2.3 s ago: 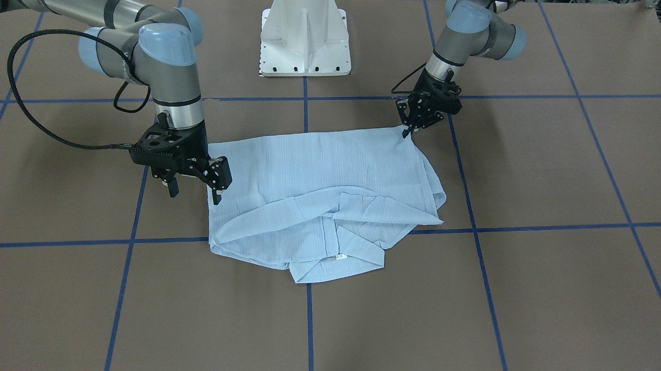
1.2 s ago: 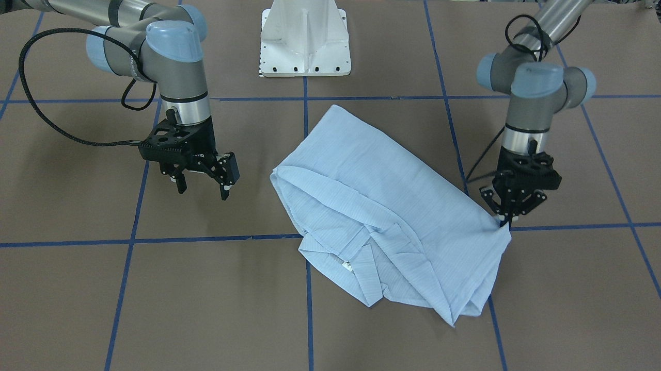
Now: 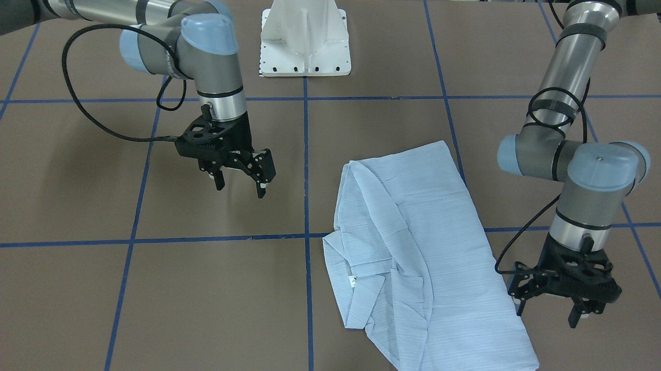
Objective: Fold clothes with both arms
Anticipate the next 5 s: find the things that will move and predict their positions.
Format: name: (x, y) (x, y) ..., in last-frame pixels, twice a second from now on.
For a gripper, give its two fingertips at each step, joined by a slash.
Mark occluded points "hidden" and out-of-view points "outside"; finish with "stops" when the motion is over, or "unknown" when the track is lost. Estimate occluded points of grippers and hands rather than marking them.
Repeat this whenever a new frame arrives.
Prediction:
robot's left gripper: (566, 325)/(521, 314) (574, 297)/(524, 284) (574, 293)/(525, 281) (572, 289)/(523, 278) (570, 288)/(522, 278) (571, 287)/(523, 277) (573, 285)/(525, 274) (574, 283)/(526, 272) (575, 276)/(528, 266) stops
robot's right gripper: (261, 197)/(224, 190) (322, 222)/(288, 207) (347, 224)/(318, 208) (351, 235)/(323, 220) (351, 241)/(325, 228) (350, 238)/(328, 227) (347, 237)/(331, 229) (341, 234)/(341, 234) (343, 234)/(343, 234) (349, 238)/(332, 231) (343, 240)/(326, 232)

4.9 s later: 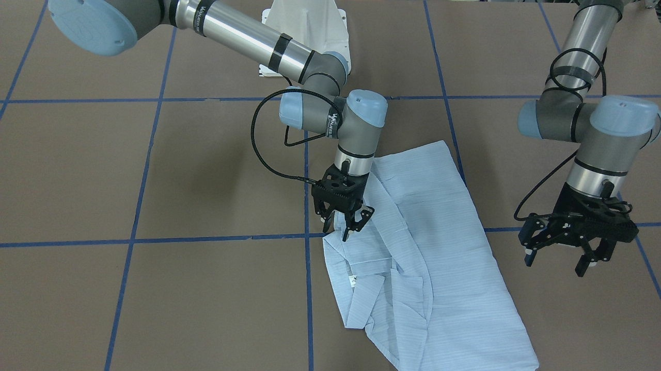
light blue shirt: (421, 265) (422, 265) (422, 265) (402, 258) (363, 246) (327, 235) stops
robot's right gripper: (344, 240)/(326, 232) (342, 240)/(328, 234) (337, 239)/(336, 239) (318, 233)/(317, 233) (266, 191)/(265, 191) (247, 182)/(247, 182) (265, 186)/(244, 180) (321, 211)/(284, 200) (328, 221)/(292, 213) (326, 220)/(292, 213) (318, 219)/(284, 212)

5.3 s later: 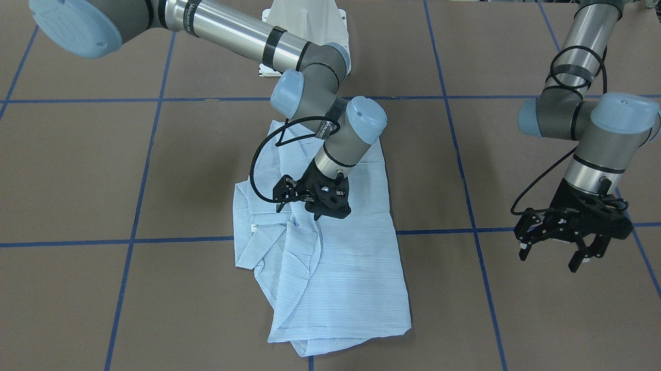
robot's left gripper: (569, 270)/(523, 259) (568, 270)/(522, 259) (568, 270)/(522, 258) (548, 256)/(504, 242) (480, 186)/(445, 169) (413, 138)/(384, 124) (387, 123)/(361, 118) (377, 118)/(353, 117) (377, 120)/(355, 120) (372, 123)/(358, 122) (370, 125)/(360, 124)
robot's right gripper: (313, 217)/(278, 210) (282, 211)/(247, 205) (222, 199)/(183, 194) (221, 172)/(177, 170) (234, 141)/(191, 143) (239, 137)/(204, 137) (246, 131)/(215, 128) (250, 129)/(219, 126) stops

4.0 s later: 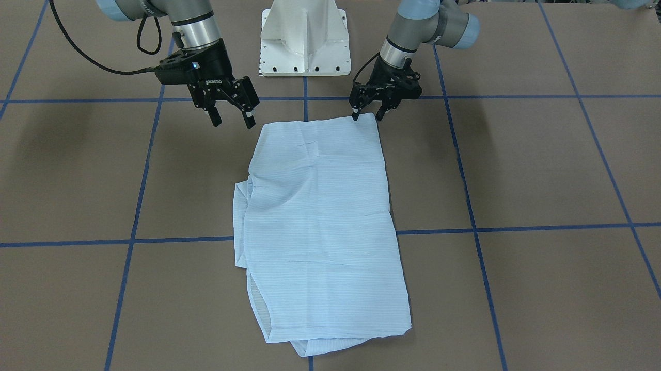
robot's left gripper: (377, 120)/(355, 120) (372, 123)/(358, 122) (370, 125)/(360, 124) (361, 124)/(361, 124) (358, 123)/(358, 123) stops
robot's right gripper: (251, 128)/(220, 126) (251, 128)/(220, 126) (251, 128)/(220, 126) (259, 123)/(230, 119) (276, 119)/(254, 109) (288, 126)/(271, 114) (293, 133)/(276, 122) (293, 135)/(276, 124) (293, 136)/(277, 124) (305, 137)/(289, 126) (306, 139)/(291, 129)

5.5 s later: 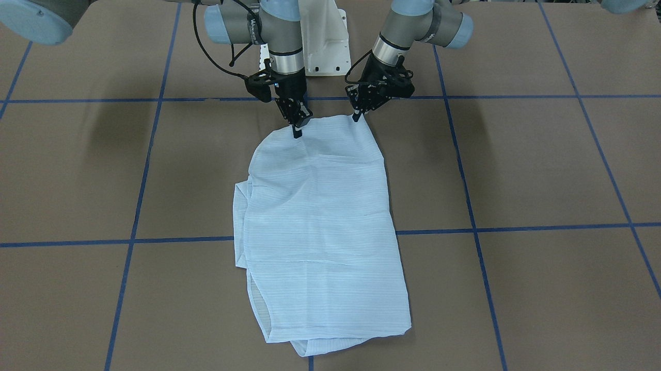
light blue shirt: (323, 235) (319, 207) (315, 178) (312, 160) (314, 169) (315, 177) (316, 185) (317, 192) (319, 196) stops
robot's left gripper: (356, 121)/(356, 121) (350, 116)/(349, 116) (337, 80)/(336, 79) (336, 31)/(335, 31) (343, 62)/(343, 62) (362, 123)/(362, 123) (380, 180)/(379, 180) (385, 212)/(384, 212) (395, 217)/(386, 217) (425, 208)/(388, 202) (431, 207)/(392, 198)
robot's right gripper: (298, 137)/(297, 137) (296, 135)/(295, 134) (286, 103)/(286, 103) (281, 58)/(280, 58) (283, 70)/(282, 70) (299, 121)/(298, 120) (310, 178)/(310, 177) (315, 214)/(314, 213) (323, 231)/(302, 222) (330, 229)/(295, 215) (300, 227)/(265, 216)

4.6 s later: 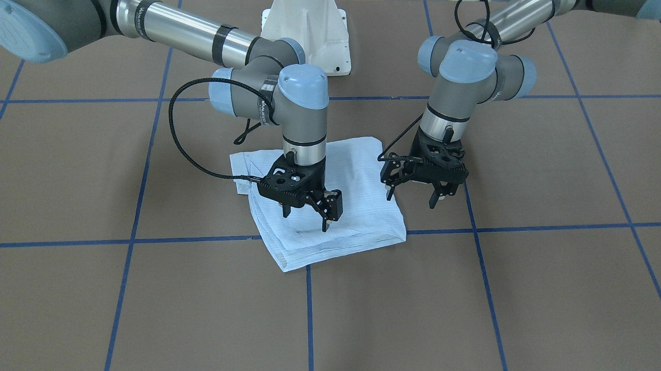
robot's left gripper: (429, 207)/(390, 199) (431, 207)/(392, 198) (431, 206)/(392, 198) (431, 206)/(392, 198) (431, 205)/(392, 196) (432, 201)/(393, 192) (466, 168)/(427, 157) (574, 145)/(531, 130) outside/(639, 119) outside outside
robot's right gripper: (325, 229)/(289, 216) (289, 217)/(253, 206) (274, 174)/(240, 165) (274, 167)/(241, 160) (272, 167)/(239, 161) (267, 159)/(232, 153) (215, 149)/(173, 145) (62, 147)/(10, 152) outside outside outside

